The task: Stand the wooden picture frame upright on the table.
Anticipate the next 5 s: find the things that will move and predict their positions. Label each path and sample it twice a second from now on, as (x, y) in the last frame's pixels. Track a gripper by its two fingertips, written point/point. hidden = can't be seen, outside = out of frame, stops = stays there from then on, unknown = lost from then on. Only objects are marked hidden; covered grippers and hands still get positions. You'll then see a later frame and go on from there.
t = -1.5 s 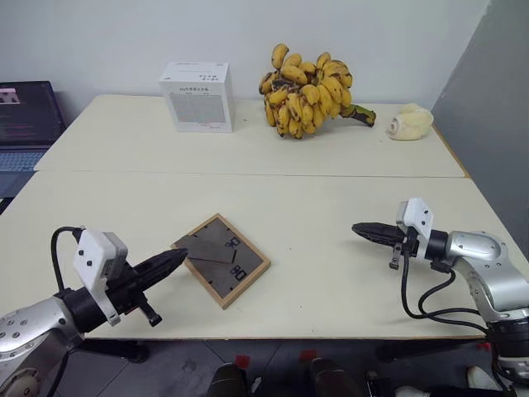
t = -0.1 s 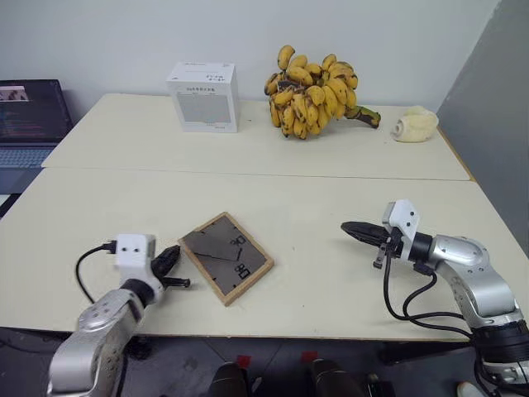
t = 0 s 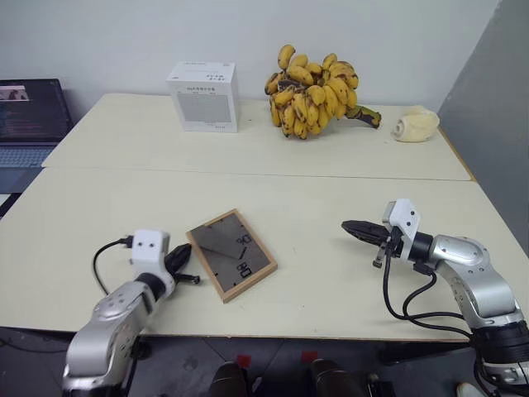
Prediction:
wooden picture frame: (231, 254) (255, 252) (279, 250) (297, 248) (298, 247) (298, 247) (298, 247) (298, 247) (283, 241) (286, 239) (289, 229)
left gripper: (189, 244)/(192, 246) (216, 256)/(218, 259) (244, 267)/(244, 271) (262, 273)/(262, 276) (250, 263)/(250, 265) (261, 265)/(246, 256) (285, 261)/(269, 256) (287, 259)/(271, 255) (292, 256)/(276, 251) (291, 256)/(279, 253) (284, 248)/(280, 248)
right gripper: (341, 225)/(342, 222) (343, 222)/(344, 219) (344, 219)/(345, 216) (347, 223)/(348, 220) (355, 236)/(356, 233) (355, 236)/(355, 233) (338, 239)/(339, 237) (321, 235)/(322, 232) (307, 224)/(308, 222) (309, 224)/(311, 222) (318, 221)/(319, 218)

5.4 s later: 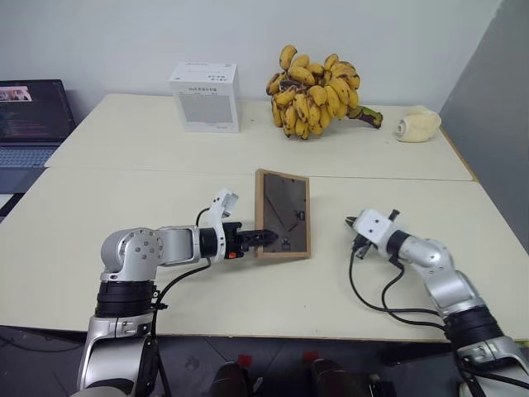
wooden picture frame: (283, 214) (277, 178) (302, 165) (298, 154) (300, 152) (291, 161) (281, 166) (281, 195) (284, 204) (285, 206) (287, 203)
left gripper: (278, 237)/(274, 237) (270, 207)/(266, 203) (287, 197)/(281, 190) (285, 183)/(280, 176) (287, 180)/(282, 174) (278, 187)/(274, 183) (272, 192)/(269, 190) (269, 220)/(266, 220) (271, 229)/(268, 229) stops
right gripper: (345, 221)/(347, 218) (320, 170)/(342, 146) (288, 159)/(312, 132) (281, 149)/(307, 127) (291, 156)/(319, 133) (322, 176)/(348, 144) (346, 200)/(359, 165) (331, 189)/(343, 161) (315, 193)/(323, 167) (308, 192)/(314, 166) (309, 181)/(311, 170)

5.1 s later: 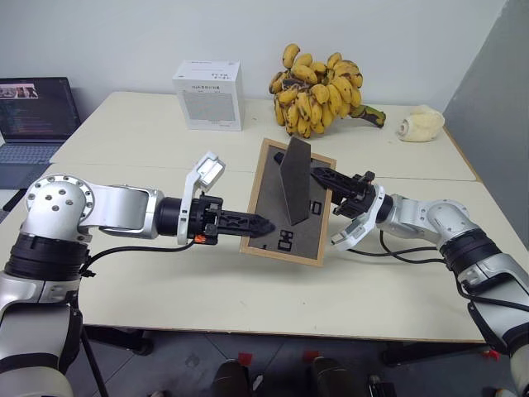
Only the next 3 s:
wooden picture frame: (288, 202) (287, 204) (286, 205) (287, 197) (268, 170) (259, 201) (258, 206)
left gripper: (275, 227)/(271, 227) (276, 224)/(267, 227) (260, 229)/(246, 227) (219, 248)/(205, 231) (202, 253)/(184, 239) (185, 247)/(165, 234) (199, 241)/(180, 226)
right gripper: (310, 179)/(311, 171) (308, 180)/(309, 173) (306, 183)/(306, 176) (306, 182)/(307, 173) (279, 192)/(272, 204) (269, 224)/(263, 235) (272, 228)/(266, 246)

